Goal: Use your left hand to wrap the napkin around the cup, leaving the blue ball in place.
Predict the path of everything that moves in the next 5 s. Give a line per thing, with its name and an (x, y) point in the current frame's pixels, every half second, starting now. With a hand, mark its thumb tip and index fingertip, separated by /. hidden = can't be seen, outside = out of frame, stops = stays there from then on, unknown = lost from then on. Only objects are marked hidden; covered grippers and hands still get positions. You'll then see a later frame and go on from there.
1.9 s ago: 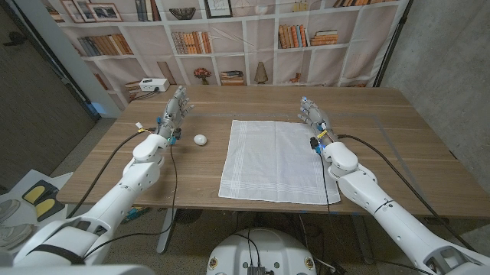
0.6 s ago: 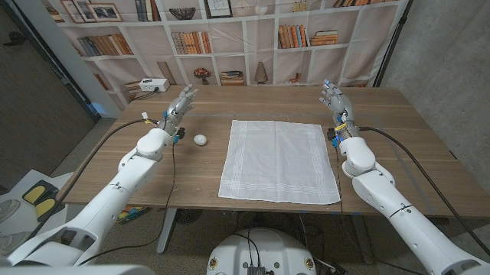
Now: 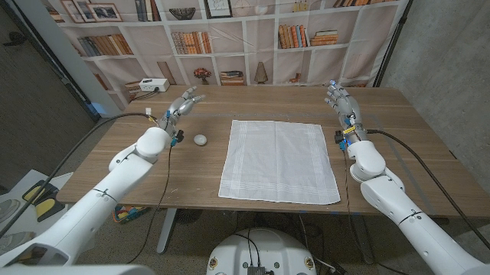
left robot hand: (204, 96)/(195, 87) (207, 105)/(198, 94) (209, 113)/(201, 101) (207, 118)/(202, 103) (204, 124)/(201, 106) (201, 129)/(201, 112) (198, 136)/(202, 118) (200, 142)/(205, 124) (203, 148)/(207, 130) (205, 150)/(208, 134) (204, 148)/(209, 137)
right robot hand: (332, 82)/(328, 86) (335, 84)/(331, 89) (338, 86)/(335, 92) (339, 87)/(335, 93) stops

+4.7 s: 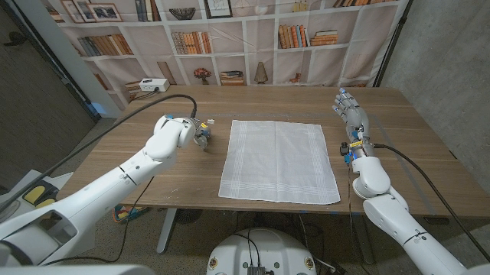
small white ball: (200, 140) hidden hidden hidden hidden hidden hidden hidden (277, 129) (280, 138) (281, 144)
left robot hand: (206, 150)/(209, 136) (204, 147)/(209, 137) (204, 145)/(210, 136) (207, 137)/(213, 128) (216, 119)/(222, 110) (234, 115)/(241, 106) (252, 114)/(259, 107) (265, 124)/(272, 117) (276, 134)/(283, 128) (279, 144)/(286, 137) (279, 150)/(287, 143)
right robot hand: (341, 89)/(337, 95) (342, 89)/(337, 96) (342, 89)/(338, 96) (342, 87)/(337, 94) (345, 85)/(341, 92) (350, 84)/(345, 93) (353, 86)/(349, 93) (355, 87)/(351, 94) stops

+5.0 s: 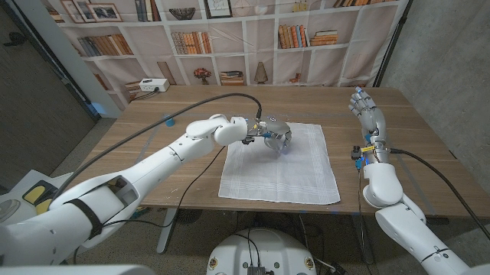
left robot hand: (279, 150)/(287, 143) (278, 152)/(287, 145) (276, 154)/(288, 147) (275, 151)/(288, 143) (276, 141)/(288, 132) (277, 132)/(288, 122) (282, 127)/(293, 116) (288, 126)/(302, 116) (294, 128)/(309, 117) (297, 128)/(311, 117) (300, 129)/(312, 117)
right robot hand: (358, 88)/(353, 95) (358, 88)/(353, 95) (357, 87)/(353, 94) (356, 85)/(351, 93) (354, 83)/(350, 90) (353, 81)/(349, 88) (353, 78)/(349, 85) (357, 77)/(352, 85) (361, 78)/(357, 86) (365, 80)/(360, 88) (368, 82)/(364, 89)

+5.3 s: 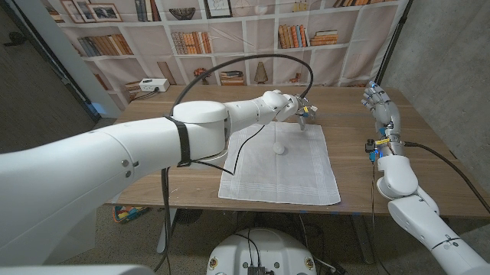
white cloth napkin: (278, 163) (279, 163) (278, 162) (277, 163) (273, 165) (276, 165) (276, 165) (276, 166) (276, 168) (274, 169) (270, 171)
left robot hand: (302, 129)/(313, 117) (303, 134)/(312, 127) (302, 134)/(307, 126) (297, 133)/(303, 127) (288, 131)/(294, 126) (289, 128)/(296, 123) (287, 130)/(293, 126) (280, 135)/(287, 130) (275, 140)/(281, 136) (274, 148)/(280, 142) (277, 159)/(283, 149)
right robot hand: (371, 82)/(366, 90) (369, 82)/(364, 89) (368, 81)/(364, 88) (367, 80)/(363, 88) (364, 77)/(360, 85) (361, 75)/(357, 83) (358, 73)/(354, 81) (355, 72)/(351, 81) stops

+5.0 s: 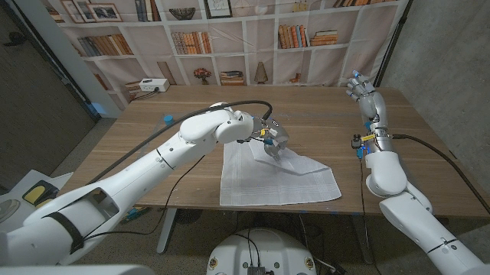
left robot hand: (277, 159)/(283, 149) (274, 165)/(282, 155) (271, 170)/(280, 161) (268, 176)/(279, 166) (270, 179)/(282, 165) (272, 182)/(285, 165) (273, 183)/(285, 167) (270, 181)/(277, 163) (266, 172)/(274, 153) (263, 166)/(270, 146) (260, 161)/(264, 140)
right robot hand: (355, 72)/(350, 83) (355, 73)/(350, 83) (355, 74)/(350, 83) (355, 75)/(351, 84) (355, 77)/(351, 86) (355, 80)/(351, 88) (356, 80)/(351, 89) (354, 79)/(350, 87) (353, 79)/(348, 86) stops

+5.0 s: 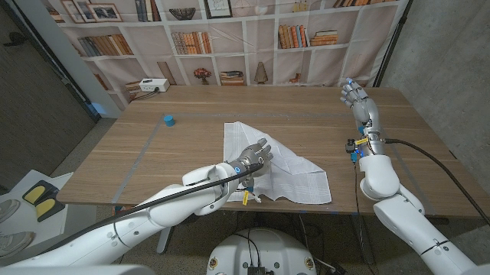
white cloth napkin: (267, 170) (268, 169) (269, 167) (272, 164) (276, 160) (277, 154) (281, 146) (284, 139) (288, 134) (295, 134) (302, 134)
left robot hand: (260, 161)/(264, 140) (258, 163)/(262, 144) (256, 167)/(260, 149) (255, 156)/(259, 138) (254, 143)/(256, 125) (258, 119)/(259, 99) (266, 115)/(268, 98) (274, 112)/(278, 97) (280, 109)/(285, 97) (280, 113)/(284, 96) (280, 116)/(283, 95)
right robot hand: (349, 79)/(345, 86) (348, 79)/(344, 86) (348, 78)/(344, 85) (346, 75)/(342, 83) (345, 73)/(341, 81) (346, 73)/(342, 81) (351, 76)/(347, 84) (356, 79)/(352, 87) (361, 82)/(356, 89) stops

